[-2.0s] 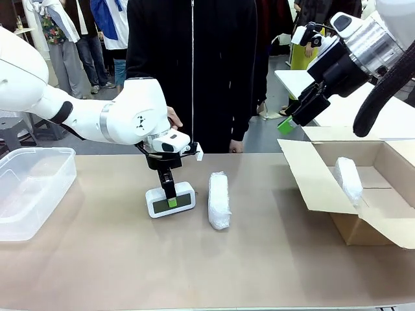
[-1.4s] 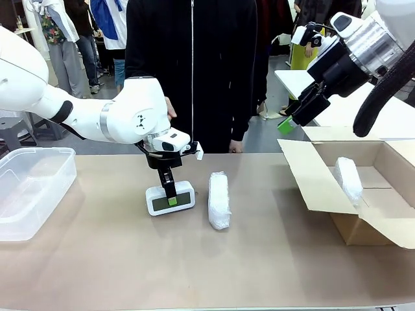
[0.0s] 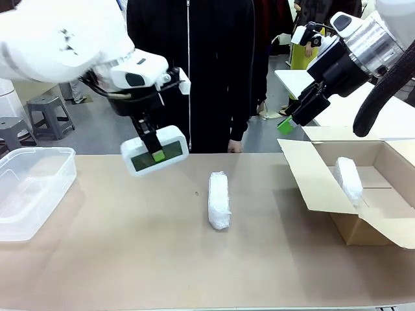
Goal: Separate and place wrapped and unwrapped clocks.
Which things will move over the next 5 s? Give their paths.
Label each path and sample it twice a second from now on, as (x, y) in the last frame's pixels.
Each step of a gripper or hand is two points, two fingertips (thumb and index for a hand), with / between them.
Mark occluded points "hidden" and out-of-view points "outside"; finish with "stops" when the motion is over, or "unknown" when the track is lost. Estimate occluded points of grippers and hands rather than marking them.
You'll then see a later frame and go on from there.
white digital clock: (154, 151) (142, 151) (144, 149) (144, 149) (128, 139) (109, 126) (70, 122) (45, 137) (20, 153) (6, 163) (9, 169)
robot's left gripper: (161, 156)/(155, 146) (149, 156)/(143, 145) (151, 154)/(144, 143) (150, 154)/(144, 143) (150, 154)/(144, 143) (134, 139)/(126, 131) (61, 125)/(50, 124) (15, 163)/outside (12, 163)/outside (4, 167)/outside (9, 173)/outside

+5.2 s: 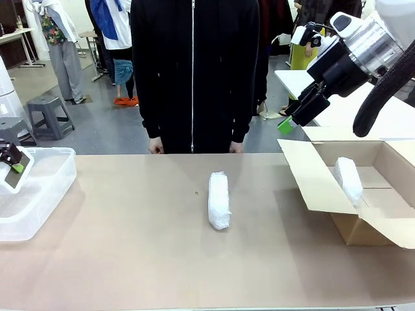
white digital clock: (12, 170) (18, 179) (24, 187) stops
robot's left gripper: (12, 174)/outside (19, 185)/outside (25, 183)/(0, 186) (26, 182)/outside (15, 165)/outside outside outside outside stops

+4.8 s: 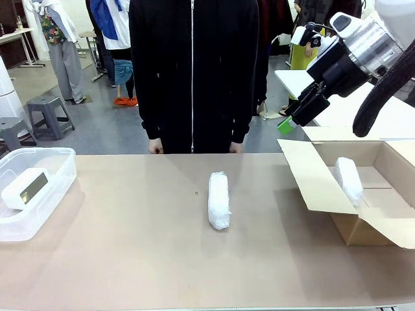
hand on the right: (230, 153)/(235, 154) (230, 153)/(235, 154) (230, 153)/(235, 154) (230, 153)/(234, 154) (230, 153)/(234, 154) (232, 131)/(240, 133) (230, 103)/(242, 111) (218, 116)/(227, 132) (217, 115)/(227, 132) (213, 116)/(224, 133) outside
robot's left gripper: outside (2, 137)/outside (21, 141)/(15, 125) (35, 151)/(35, 132) (33, 140)/(32, 123) stops
robot's right gripper: (288, 115)/(281, 130) (288, 115)/(281, 130) (288, 115)/(281, 130) (288, 115)/(281, 130) (288, 115)/(281, 130) (288, 115)/(281, 130) (288, 115)/(281, 130) (288, 115)/(281, 130) (288, 115)/(281, 130) (282, 117)/(273, 131) (225, 150)/(196, 157)

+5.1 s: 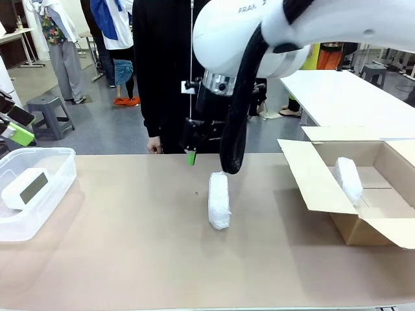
bubble-wrapped clock: (219, 200) (219, 200) (219, 200) (219, 200) (219, 200) (220, 200) (220, 201) (220, 201) (220, 201) (222, 196) (225, 182)
robot's right gripper: (223, 156)/(192, 162) (223, 170)/(192, 170) (239, 182)/(209, 183) (236, 189)/(207, 190) (231, 197)/(202, 198) (230, 198)/(210, 199) (224, 199)/(216, 199) (228, 198)/(212, 199) (228, 198)/(212, 199) (228, 198)/(212, 199) (236, 180)/(217, 183)

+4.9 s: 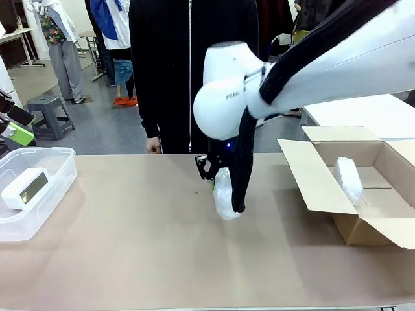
bubble-wrapped clock: (224, 190) (228, 153) (230, 127) (232, 120) (228, 117) (227, 116) (297, 99) (371, 133) (379, 160) (374, 179) (378, 183)
robot's right gripper: (233, 186)/(215, 188) (236, 144)/(214, 147) (236, 118)/(213, 121) (239, 116)/(217, 117) (234, 112)/(211, 114) (236, 112)/(213, 114) (287, 93)/(264, 91) (393, 125)/(369, 120) (389, 151)/(368, 147) (384, 172)/(364, 169) (401, 176)/(367, 172)

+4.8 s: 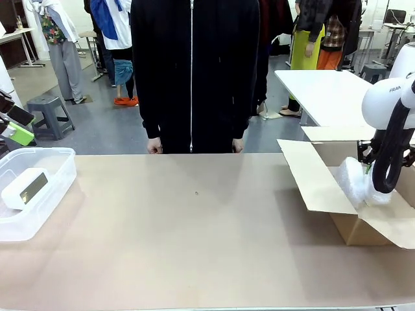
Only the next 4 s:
bubble-wrapped clock: (377, 182) (378, 184) (389, 190) (402, 198) stops
bubble-wrapped clock: (351, 182) (355, 185) (361, 188) (369, 191) stops
robot's right gripper: (390, 174)/(369, 171) (398, 179)/(365, 176) (397, 172)/(361, 167) (400, 146)/(362, 140) outside/(376, 110) outside/(383, 102) stops

